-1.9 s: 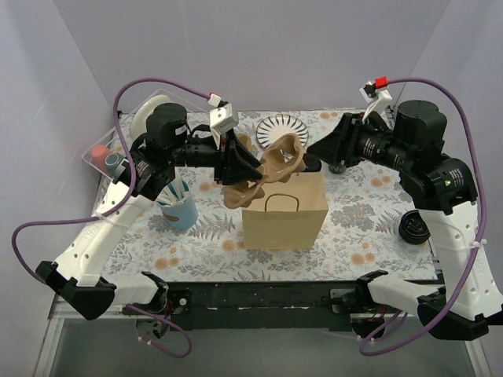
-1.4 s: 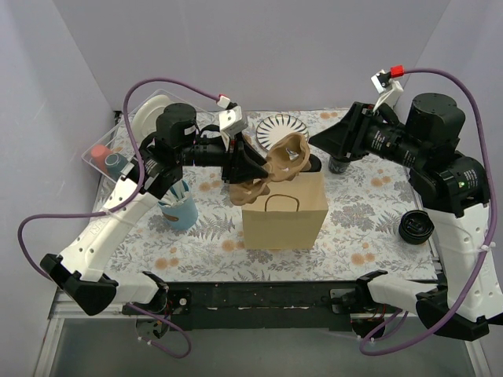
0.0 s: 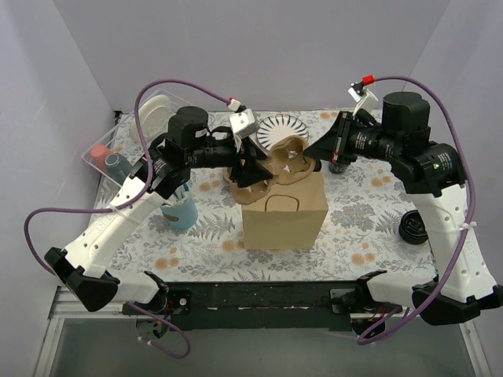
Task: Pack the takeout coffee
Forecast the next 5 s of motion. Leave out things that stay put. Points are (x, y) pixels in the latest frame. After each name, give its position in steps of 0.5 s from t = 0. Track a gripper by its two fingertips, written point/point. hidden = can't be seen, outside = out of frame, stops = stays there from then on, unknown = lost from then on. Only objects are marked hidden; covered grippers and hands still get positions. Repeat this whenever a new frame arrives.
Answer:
brown pulp cup carrier: (273, 170) (280, 172) (288, 178) (290, 185) (286, 189) (284, 190) (284, 192) hidden hidden hidden hidden
robot's left gripper: (265, 157)/(272, 173) (243, 144)/(258, 156) (236, 168)/(247, 171) (234, 179)/(245, 181) (236, 185)/(243, 186) (239, 186)/(241, 186) (240, 187)/(241, 187) (237, 186)/(243, 187) (232, 183)/(247, 184) (234, 187)/(248, 187) (242, 188)/(243, 188)
robot's right gripper: (304, 151)/(304, 151) (314, 152)/(314, 152) (324, 164)/(324, 164) (326, 175)/(326, 175) (320, 178)/(320, 178) (316, 182)/(316, 182) (316, 184)/(322, 186) (325, 171)/(330, 172) (335, 149)/(350, 151) (327, 143)/(350, 144) (324, 144)/(345, 145)

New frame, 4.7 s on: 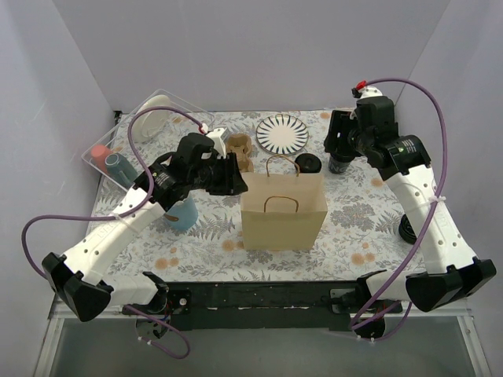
paper bag with handles: (284, 210) (280, 212) (272, 221) (264, 230) (263, 231) (264, 229) (264, 228) (263, 229) (262, 229) (263, 226) (267, 219)
black lidded coffee cup: (307, 170) (307, 170) (307, 170) (307, 170) (307, 170) (309, 170) (308, 170) (308, 171) (307, 171) (303, 170) (278, 163)
robot's left gripper: (237, 188)/(247, 188) (241, 189)/(242, 189) (232, 195)/(233, 196) stops
robot's right gripper: (326, 142)/(348, 144) (323, 143)/(345, 145) (309, 147)/(333, 143) (303, 162)/(323, 154) (301, 165)/(321, 156) (297, 163)/(317, 154) (299, 165)/(318, 156) (299, 165)/(317, 157) (299, 166)/(317, 159) (302, 159)/(320, 152) (271, 129)/(291, 113)

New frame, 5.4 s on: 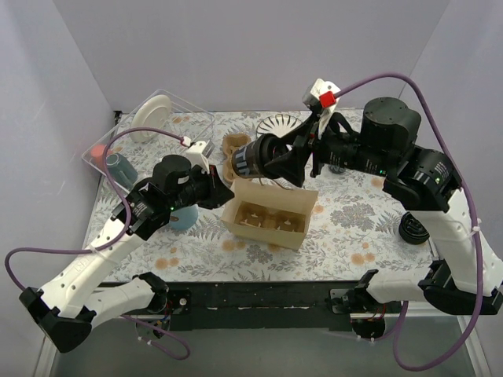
black lidded coffee cup: (259, 158) (257, 191) (258, 191) (270, 174) (266, 183) hidden hidden hidden hidden hidden hidden
robot's left gripper: (233, 194)/(234, 194) (232, 192)/(234, 193) (234, 192)/(235, 192) (236, 192)/(237, 192) (237, 192)/(238, 193) (235, 192)/(237, 193) (221, 202)/(231, 206) (222, 203)/(229, 205) (230, 212)/(231, 212) (236, 207)/(237, 208) (238, 218)/(238, 220)
robot's right gripper: (266, 163)/(279, 140) (262, 200)/(272, 176) (257, 201)/(269, 176) (276, 180)/(293, 154) (260, 200)/(273, 173) (262, 215)/(273, 190) (268, 224)/(279, 200) (267, 231)/(277, 207) (269, 224)/(278, 200) (273, 230)/(280, 206) (279, 232)/(284, 209)

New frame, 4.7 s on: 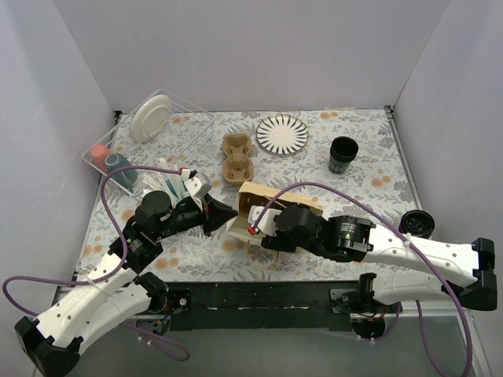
paper bag with handles: (274, 218) (274, 221) (273, 225) stops
robot's left gripper: (237, 211)/(238, 212) (237, 220)/(238, 221) (235, 223)/(236, 224) (234, 225)/(235, 226) (235, 226)/(236, 227) (235, 231)/(236, 232) stops
robot's right gripper: (277, 232)/(284, 209) (277, 228)/(281, 205) (277, 234)/(276, 212) (283, 234)/(282, 213) (283, 233)/(282, 212) (282, 234)/(281, 212) (275, 232)/(276, 210) (276, 231)/(278, 210) (283, 236)/(283, 215) stops

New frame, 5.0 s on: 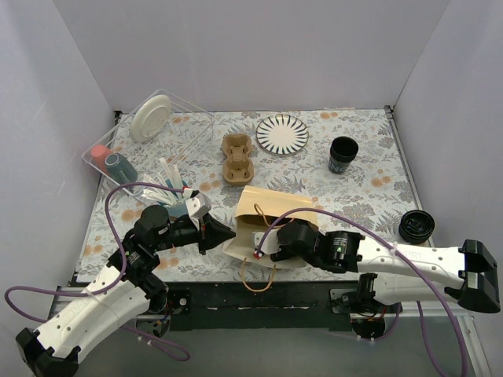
paper bag with handles: (273, 228) (273, 227) (274, 226) (274, 226) (275, 227) (275, 227) (277, 228) (277, 229) (277, 228) (279, 223) (281, 217)
robot's left gripper: (236, 233)/(236, 234) (236, 233)/(236, 234) (236, 233)/(236, 234) (236, 234)/(237, 235) (237, 233)/(238, 234) (238, 232)/(238, 233) (239, 232)/(239, 233) (240, 230)/(241, 232) (241, 229)/(241, 230) (242, 226)/(242, 227) (241, 216)/(244, 220)
robot's right gripper: (287, 235)/(287, 214) (287, 233)/(288, 212) (286, 231)/(289, 210) (286, 229)/(288, 209) (286, 229)/(288, 209) (286, 229)/(289, 209) (287, 229)/(291, 208) (289, 234)/(293, 207) (283, 234)/(286, 207) (279, 228)/(283, 201) (279, 220)/(284, 194)

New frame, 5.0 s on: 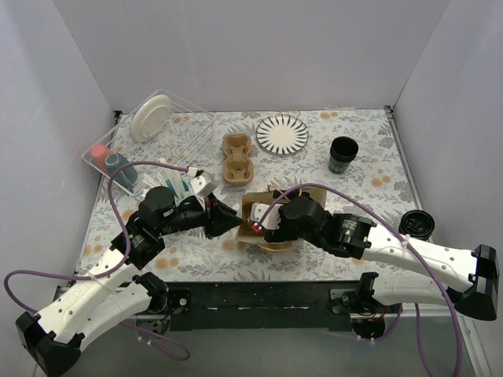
paper bag with handles: (281, 217) (280, 209) (277, 204) (275, 201) stops
white wrapped straw: (173, 181) (173, 181) (173, 181) (173, 181) hidden hidden hidden (173, 181) (173, 181) (171, 177) (168, 167)
robot's left gripper: (241, 216)/(244, 220) (237, 201)/(244, 212) (232, 191)/(242, 203) (226, 182)/(239, 196) (215, 172)/(231, 184) (195, 174)/(215, 178) (166, 182)/(184, 177) (154, 159)/(172, 151) (156, 159)/(169, 153) (160, 163)/(162, 162) (153, 143)/(155, 143)
robot's right gripper: (279, 220)/(285, 194) (280, 209)/(287, 186) (278, 199)/(286, 178) (276, 192)/(283, 173) (274, 188)/(282, 172) (286, 176)/(296, 162) (285, 163)/(302, 146) (279, 180)/(294, 163) (289, 185)/(303, 168) (286, 184)/(300, 167) (287, 181)/(302, 164)

